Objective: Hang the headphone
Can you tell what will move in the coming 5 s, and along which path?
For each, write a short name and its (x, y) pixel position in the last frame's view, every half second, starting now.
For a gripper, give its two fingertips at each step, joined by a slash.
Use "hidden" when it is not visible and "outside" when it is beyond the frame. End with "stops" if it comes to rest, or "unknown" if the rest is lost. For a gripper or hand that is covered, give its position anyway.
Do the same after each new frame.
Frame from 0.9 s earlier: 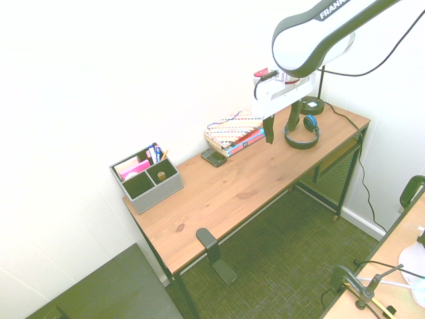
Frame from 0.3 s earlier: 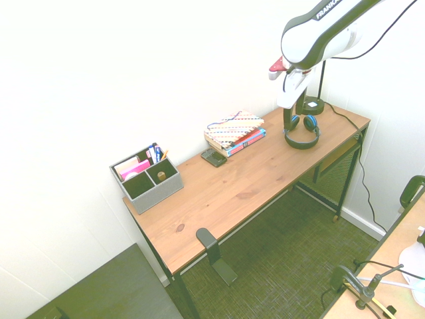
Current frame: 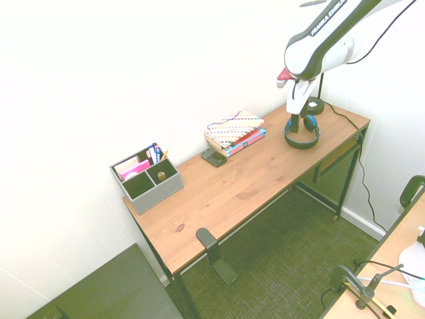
black and blue headphones: (302, 132) (302, 132) (302, 132) (302, 132) (305, 133) (308, 132) (306, 118) (303, 177) (290, 235) (265, 265) (247, 273)
robot gripper: (294, 133)/(303, 118) (299, 145)/(307, 130) (300, 151)/(308, 138) (295, 149)/(302, 142) (295, 148)/(299, 145) (295, 143)/(298, 141) (293, 121)/(296, 118) (284, 189)/(289, 185) (267, 249)/(273, 244) (241, 274)/(246, 270) (223, 283)/(227, 279)

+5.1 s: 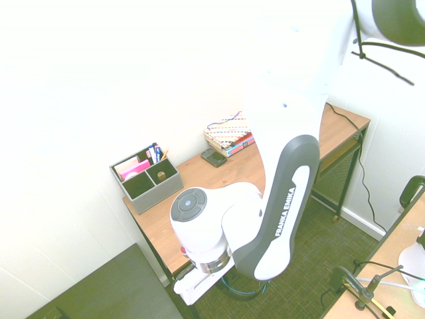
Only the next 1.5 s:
black and blue headphones: (245, 274) (241, 268) (234, 276) (228, 286)
robot gripper: (220, 284)/(225, 280) (213, 281)/(228, 269) (210, 261)/(227, 247) (207, 240)/(226, 225)

